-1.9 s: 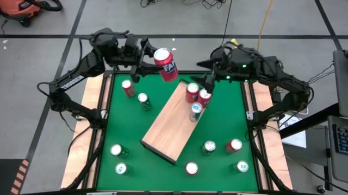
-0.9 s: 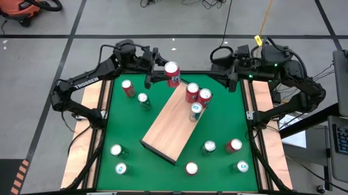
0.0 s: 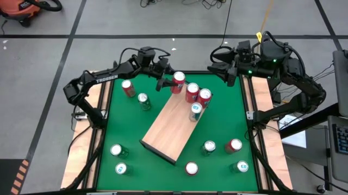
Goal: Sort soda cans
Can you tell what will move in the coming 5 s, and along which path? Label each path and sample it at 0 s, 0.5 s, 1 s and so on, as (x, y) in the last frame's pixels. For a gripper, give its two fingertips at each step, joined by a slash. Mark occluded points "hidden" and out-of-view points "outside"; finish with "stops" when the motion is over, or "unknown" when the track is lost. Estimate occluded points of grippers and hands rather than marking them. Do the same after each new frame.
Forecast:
robot's left gripper: (179, 76)/(178, 85) (181, 78)/(180, 87) (183, 80)/(181, 89) (183, 79)/(181, 89) (181, 78)/(180, 91) (175, 76)/(175, 89) (173, 81)/(174, 92) (177, 102)/(176, 110) (183, 103)/(183, 105) (187, 101)/(187, 101) (187, 98)/(187, 98)
robot's right gripper: (207, 68)/(212, 57) (207, 67)/(212, 56) (207, 67)/(212, 56) (207, 67)/(212, 56) (207, 69)/(213, 58) (213, 83)/(221, 74) (214, 97)/(220, 90) (213, 104)/(217, 99) (211, 107)/(216, 102) (208, 107)/(212, 102) (204, 108)/(208, 102)

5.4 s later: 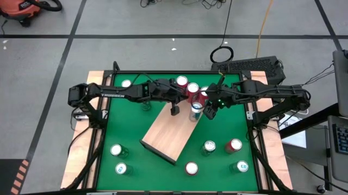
robot's left gripper: (188, 98)/(188, 98) (188, 97)/(188, 97) (187, 94)/(187, 94) (182, 104)/(182, 104) (171, 102)/(171, 102) (178, 111)/(178, 111) (186, 112)/(186, 112) (189, 108)/(189, 108) stops
robot's right gripper: (204, 107)/(208, 101) (205, 111)/(209, 106) (212, 110)/(216, 104) (213, 109)/(217, 104) (205, 108)/(209, 103) (204, 113)/(208, 108) (205, 120)/(209, 115) stops

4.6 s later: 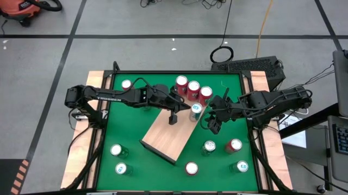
robot's left gripper: (190, 108)/(190, 108) (190, 108)/(190, 108) (190, 108)/(190, 108) (190, 109)/(190, 109) (183, 103)/(183, 103) (173, 108)/(173, 108) (170, 114)/(170, 114) (170, 114)/(170, 114) (170, 112)/(170, 112) (169, 118)/(169, 118) (169, 119)/(169, 119)
robot's right gripper: (205, 120)/(209, 114) (205, 120)/(209, 114) (205, 120)/(209, 114) (205, 120)/(209, 114) (210, 127)/(214, 121) (228, 138)/(231, 132) (235, 150)/(239, 145) (243, 158)/(248, 149) (244, 165)/(248, 151) (244, 173)/(245, 157) (244, 175)/(246, 160)

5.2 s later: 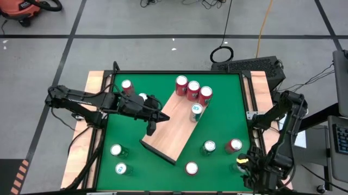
blue and silver Red Bull can: (239, 167) (239, 167) (239, 167) (239, 167) (239, 167) (239, 167) (238, 170) (234, 174) (218, 159) (196, 130) (185, 115)
robot's left gripper: (169, 118)/(169, 118) (169, 119)/(169, 119) (169, 118)/(169, 118) (169, 118)/(169, 118) (169, 118)/(169, 118) (169, 118)/(169, 118) (170, 118)/(170, 118) (170, 117)/(170, 117) (174, 116)/(174, 119) (177, 111)/(174, 121) (177, 106)/(176, 117)
robot's right gripper: (242, 176)/(244, 162) (240, 174)/(244, 161) (242, 177)/(244, 162) (243, 176)/(245, 162) (241, 172)/(243, 158) (239, 174)/(241, 161) (239, 176)/(241, 167) (237, 183)/(237, 172) (219, 163)/(218, 152) (198, 133)/(198, 123) (188, 116)/(189, 105)

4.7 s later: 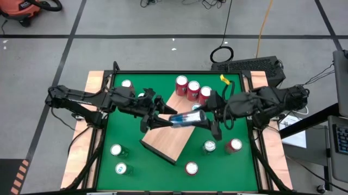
blue and silver Red Bull can: (188, 119) (183, 112) (181, 109) (181, 105) (175, 83) (169, 68) (169, 68) (170, 68) (170, 68) (172, 81) (175, 97)
robot's left gripper: (177, 113)/(173, 124) (177, 106)/(176, 118) (177, 109)/(175, 118) (177, 108)/(174, 116) (171, 84)/(171, 93) (165, 70)/(169, 79) (162, 71)/(168, 79) (163, 71)/(169, 79) (161, 69)/(171, 81) (158, 79)/(160, 91) (165, 85)/(161, 96)
robot's right gripper: (192, 124)/(193, 113) (188, 115)/(189, 105) (186, 113)/(187, 102) (186, 111)/(187, 99) (182, 97)/(186, 86) (173, 80)/(180, 73) (169, 67)/(176, 62) (165, 64)/(170, 60) (165, 62)/(170, 58) (167, 78)/(170, 70) (170, 100)/(170, 91)

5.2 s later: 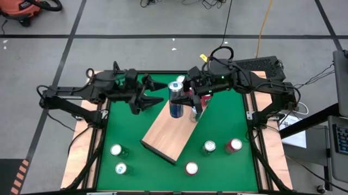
blue and silver Red Bull can: (176, 100) (175, 102) (174, 105) (174, 105) (174, 102) (173, 90) (172, 86) (173, 90) (174, 95) (172, 99) (172, 96)
robot's left gripper: (167, 86)/(163, 99) (178, 86)/(174, 100) (181, 89)/(179, 100) (180, 92)/(179, 100) (179, 87)/(178, 95) (175, 74)/(176, 80) (172, 69)/(175, 75) (174, 72)/(176, 80) (173, 82)/(168, 92) (169, 86)/(160, 96) (168, 85)/(159, 96)
robot's right gripper: (171, 102)/(170, 93) (170, 105)/(169, 96) (169, 106)/(168, 98) (169, 106)/(169, 97) (171, 106)/(173, 96) (172, 106)/(176, 95) (170, 99)/(176, 90) (171, 100)/(175, 92) (174, 113)/(174, 105) stops

